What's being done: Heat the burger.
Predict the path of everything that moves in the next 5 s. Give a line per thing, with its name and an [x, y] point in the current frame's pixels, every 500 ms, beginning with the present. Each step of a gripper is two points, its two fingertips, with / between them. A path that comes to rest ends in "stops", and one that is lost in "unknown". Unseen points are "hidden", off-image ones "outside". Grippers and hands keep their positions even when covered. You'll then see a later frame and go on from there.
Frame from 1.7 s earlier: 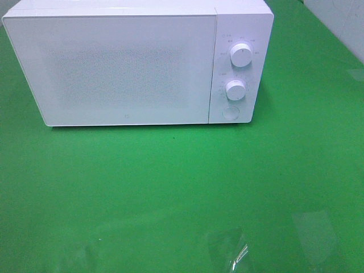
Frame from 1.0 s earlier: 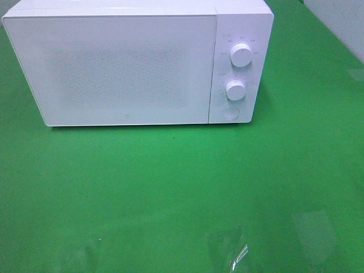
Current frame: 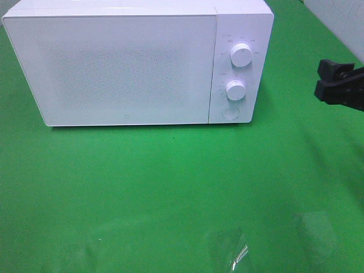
right gripper: [322, 64]/[326, 64] [281, 93]/[285, 93] [246, 115]/[250, 115] [244, 115]/[247, 116] [249, 122]/[251, 125] [242, 124]/[242, 127] [234, 116]/[234, 119] [231, 112]/[231, 116] [230, 110]/[230, 113] [230, 108]/[230, 112] [232, 111]/[232, 114]

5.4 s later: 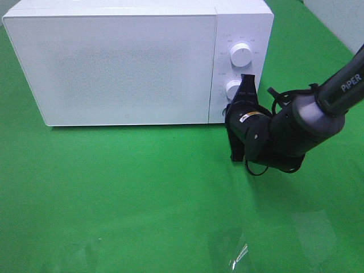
white microwave door: [118, 71] [103, 96] [76, 117] [68, 122] stops
right gripper: [230, 109]/[230, 113] [229, 109]/[229, 113] [227, 109]/[227, 113] [229, 109]/[229, 112] [221, 113]/[221, 117] [211, 115]/[214, 117] [202, 117]/[206, 117] [206, 119]/[208, 122] [212, 111]/[215, 122] [206, 83]/[214, 115] [180, 72]/[189, 104]

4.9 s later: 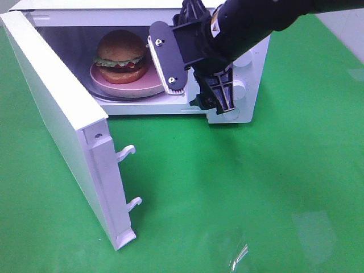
burger with lettuce: [121, 57] [121, 57] [121, 57] [121, 57] [121, 57] [121, 57] [123, 56] [123, 56] [117, 58] [118, 62] [118, 69]
right gripper: [184, 71]/[193, 104] [167, 73]/[175, 107] [151, 75]/[158, 110] [143, 73]/[148, 107] [136, 72]/[140, 105] [130, 73]/[133, 105] [130, 86]/[131, 95] [130, 88]/[131, 94] [131, 88]/[132, 94] [138, 93]/[139, 100] [145, 100]/[146, 107]

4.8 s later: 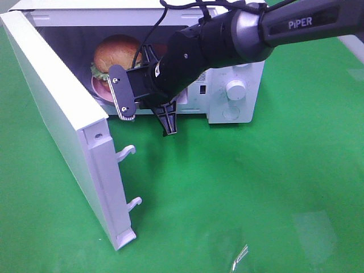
pink plate: [136, 76] [138, 84] [140, 92] [146, 101] [155, 106] [180, 122] [217, 137] [245, 147] [269, 147] [297, 142] [331, 143]
burger with lettuce: [119, 64] [117, 75] [115, 85] [118, 96] [127, 100] [152, 111] [191, 119] [219, 123] [244, 121] [274, 114] [313, 115]
right gripper: [142, 97]/[143, 103] [150, 106]/[151, 113] [158, 115]/[160, 122] [168, 125]/[170, 133] [180, 133]/[181, 141] [204, 148]/[205, 157] [225, 163]/[226, 174] [245, 177]/[247, 191] [271, 179]/[272, 193] [298, 173]/[299, 187] [327, 170]/[326, 184]

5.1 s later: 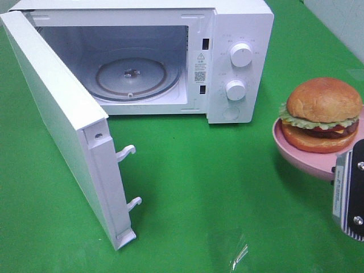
pink plate: [338, 143] [356, 140] hidden hidden hidden hidden [363, 189] stops
burger with lettuce: [321, 115] hidden hidden hidden hidden hidden hidden [363, 162] stops
right gripper: [333, 169]/[332, 183] [354, 170]/[354, 184] [363, 179]/[363, 191] [355, 183]/[357, 198] [332, 172]/[340, 194] [309, 160]/[322, 191] [312, 168]/[325, 207] [337, 190]/[346, 235] outside outside outside

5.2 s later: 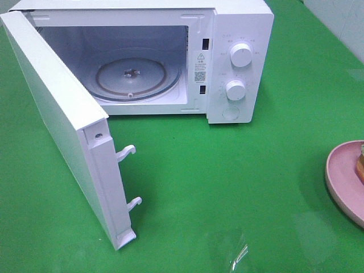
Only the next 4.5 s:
white microwave door: [68, 122] [68, 122] [68, 122] [68, 122] [68, 122] [68, 122] [68, 122] [82, 111] [100, 97] [118, 84]

